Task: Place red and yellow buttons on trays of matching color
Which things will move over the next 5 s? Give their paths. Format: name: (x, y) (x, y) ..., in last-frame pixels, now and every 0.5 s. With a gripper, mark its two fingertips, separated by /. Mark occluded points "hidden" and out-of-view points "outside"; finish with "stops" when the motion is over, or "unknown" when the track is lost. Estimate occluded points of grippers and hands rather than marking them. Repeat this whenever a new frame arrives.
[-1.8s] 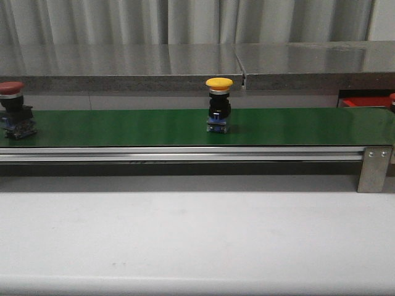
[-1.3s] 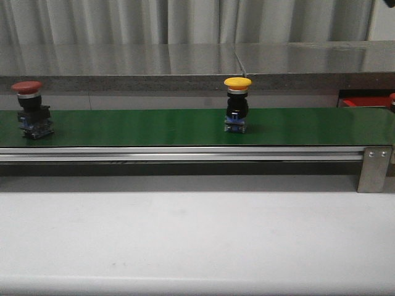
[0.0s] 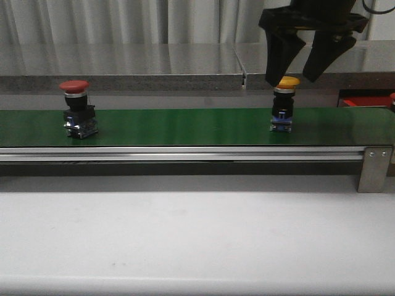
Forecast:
yellow push button: (283, 104) (289, 102) (330, 60) hidden hidden hidden hidden hidden hidden hidden hidden
red push button: (78, 110) (96, 110) (114, 110) (131, 110) (149, 110) (167, 110) (186, 109) (204, 109) (222, 109) (241, 109) (259, 108)
robot's right gripper: (273, 74)/(303, 74) (276, 88)/(295, 87) (314, 43)/(336, 44) outside outside outside outside outside outside outside (357, 61)/(388, 63)

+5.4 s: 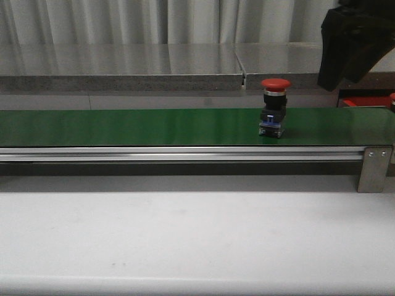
red push button: (274, 108) (289, 104) (303, 99) (372, 67) hidden hidden hidden hidden hidden hidden hidden
robot's right gripper: (324, 79)/(346, 76) (290, 86)/(309, 82) (287, 89)/(301, 86) (361, 48)/(380, 48) outside outside outside outside outside outside outside

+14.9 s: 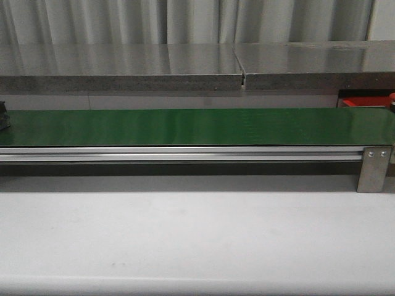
yellow push button: (0, 110) (7, 107) (21, 106) (37, 106) (57, 106) (73, 105) (91, 105) (107, 105) (122, 105) (138, 105) (155, 105)

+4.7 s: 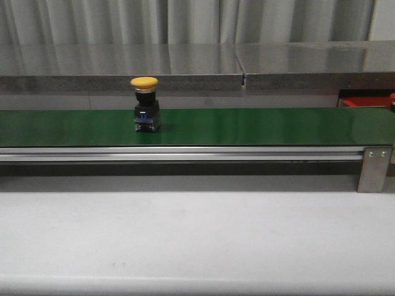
yellow push button: (146, 105) (163, 105) (181, 105) (199, 104) (216, 104) (232, 104) (249, 104) (267, 103) (285, 103) (302, 103) (307, 94)
red push button with yellow tab: hidden hidden hidden hidden hidden (5, 108) (17, 107) (32, 107) (48, 106) (65, 106) (80, 106)
robot's right gripper: outside outside outside outside outside outside outside outside (306, 34)/(338, 38) (288, 85)/(318, 87) (293, 89)/(309, 89)

